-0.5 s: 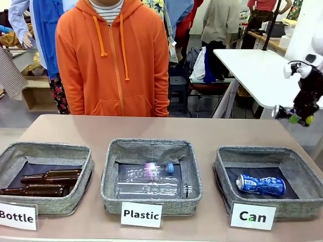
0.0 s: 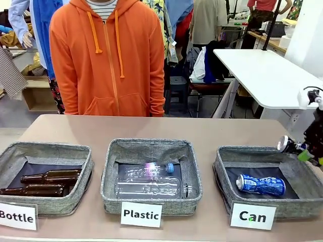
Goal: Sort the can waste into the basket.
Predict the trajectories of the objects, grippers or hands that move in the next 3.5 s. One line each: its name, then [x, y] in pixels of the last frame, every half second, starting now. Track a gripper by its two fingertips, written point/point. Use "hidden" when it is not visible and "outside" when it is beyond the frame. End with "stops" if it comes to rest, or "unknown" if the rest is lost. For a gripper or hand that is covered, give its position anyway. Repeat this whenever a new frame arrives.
crushed black and silver can: [295, 148] [295, 162] [295, 175] [283, 181] stops
robot's right gripper: [297, 152]/[299, 158] [298, 152]/[300, 161] [294, 154]/[298, 168] [295, 152]/[300, 169] [268, 148]/[270, 146] [251, 123]/[258, 107] stops

